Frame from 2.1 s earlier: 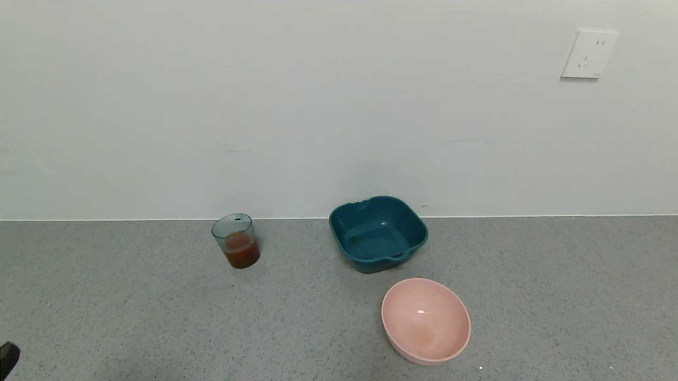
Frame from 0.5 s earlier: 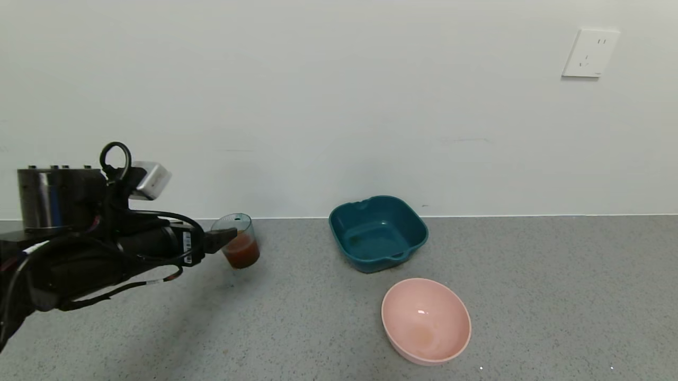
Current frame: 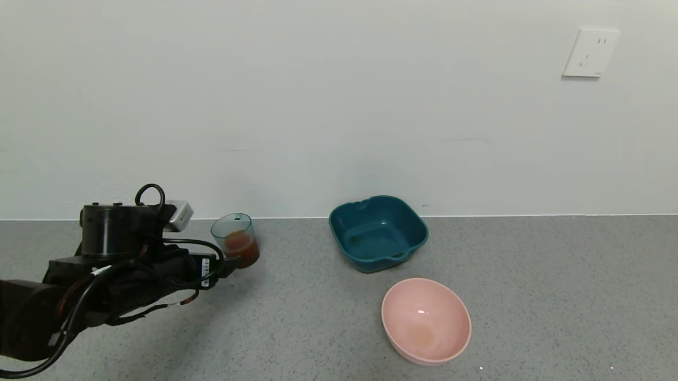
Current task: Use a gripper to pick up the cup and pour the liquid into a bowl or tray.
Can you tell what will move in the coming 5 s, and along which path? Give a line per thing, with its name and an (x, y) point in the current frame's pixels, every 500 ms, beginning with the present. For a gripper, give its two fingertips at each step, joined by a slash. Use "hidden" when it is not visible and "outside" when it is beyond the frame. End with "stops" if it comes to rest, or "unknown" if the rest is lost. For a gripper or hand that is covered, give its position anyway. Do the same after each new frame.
robot's left gripper: (185, 257)/(235, 259) (189, 272)/(238, 273) (202, 266)/(247, 266) (211, 258)/(254, 257) (216, 255)/(257, 252) (219, 252)/(259, 249) (223, 248)/(262, 245) (225, 244)/(264, 241) (225, 243)/(264, 240) stops

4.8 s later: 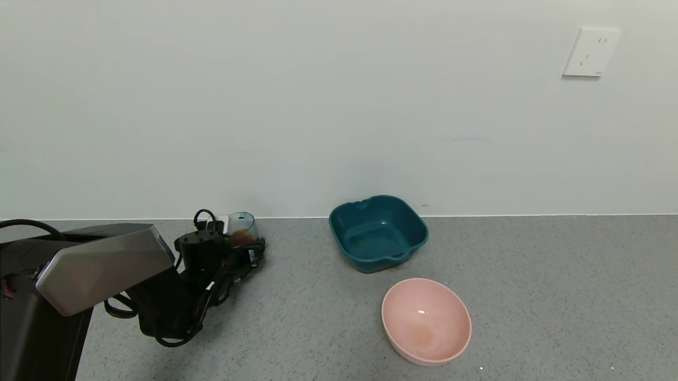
translucent blue cup: (239, 238) (239, 238) (242, 234) (244, 230) (247, 226) (264, 223) (284, 217) (303, 211) (314, 206) (323, 201) (327, 198)
robot's left gripper: (230, 242)/(260, 240) (231, 242)/(259, 240) (230, 242)/(259, 240) (232, 237)/(261, 235) (236, 231)/(266, 231) (249, 227)/(280, 229) (269, 221)/(299, 226) (284, 210)/(314, 218) (294, 199)/(323, 212) (302, 194)/(330, 209) (305, 191)/(333, 207)

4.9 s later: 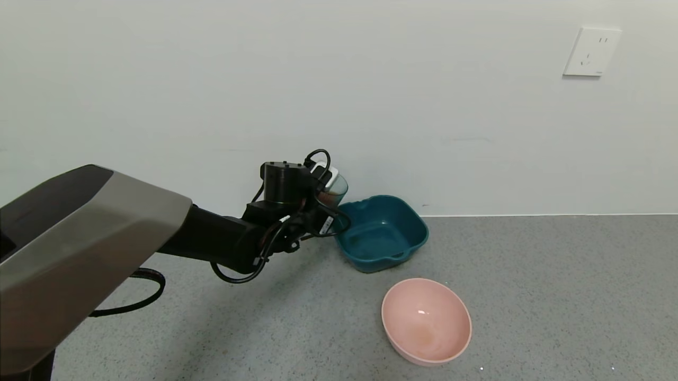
translucent blue cup: (326, 198) (328, 197) (331, 198) (336, 202) (341, 202) (346, 201) (347, 200) (349, 198) stops
robot's left gripper: (304, 191)/(332, 208) (304, 188)/(331, 206) (307, 189)/(332, 209) (313, 192)/(335, 214) (314, 189)/(333, 213) (317, 186)/(332, 212) (318, 184)/(330, 212) (321, 180)/(330, 209) (324, 180)/(330, 210) (326, 176)/(330, 206) (330, 170)/(330, 201)

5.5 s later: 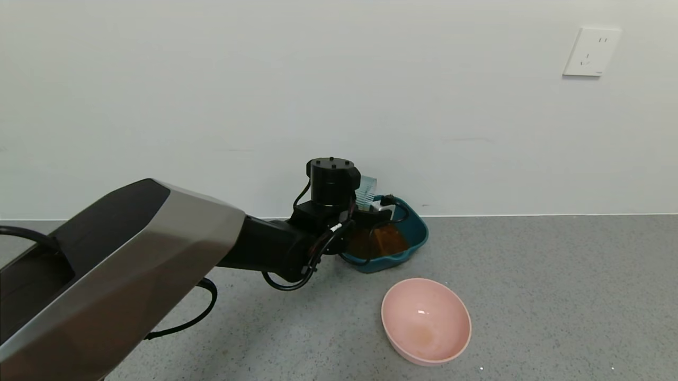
translucent blue cup: (360, 196) (360, 189) (359, 190) (357, 192) (355, 195) (351, 203) (333, 203) (304, 198) (270, 193) (257, 196) (263, 213)
robot's left gripper: (339, 168)/(335, 199) (345, 160)/(337, 190) (346, 160)/(336, 189) (345, 161)/(335, 191) (338, 165)/(332, 196) (328, 186)/(335, 219) (306, 192)/(324, 224) (278, 189)/(307, 217) (257, 195)/(290, 213) (239, 198)/(274, 204) (260, 214)/(291, 218)

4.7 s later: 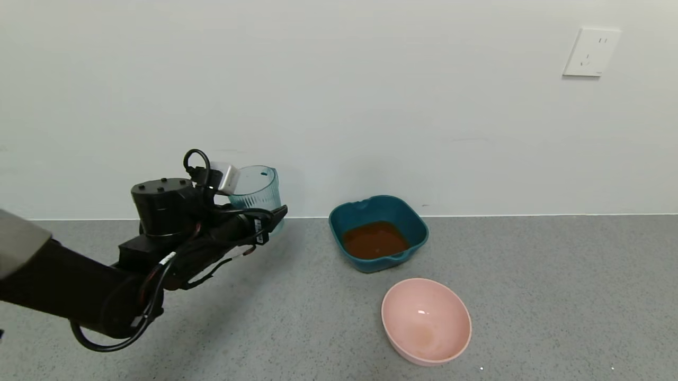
translucent blue cup: (257, 200) (269, 224) (275, 243) (275, 256) (275, 261) stops
robot's left gripper: (248, 203)/(281, 208) (266, 226)/(296, 230) (267, 244)/(296, 249) (266, 256)/(294, 261) (266, 259)/(295, 264) (266, 264)/(295, 269) (263, 264)/(298, 270) (254, 262)/(292, 269) (238, 248)/(281, 257) (185, 223)/(241, 231) (96, 232)/(168, 240)

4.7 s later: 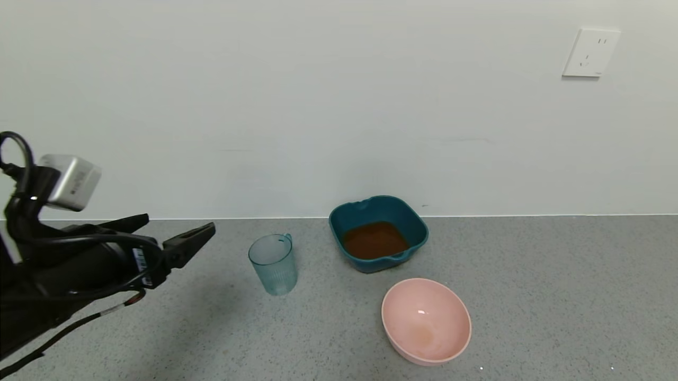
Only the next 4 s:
robot's left gripper: (144, 219)/(207, 226) (54, 248)/(132, 259) outside/(43, 308) outside outside outside outside outside outside

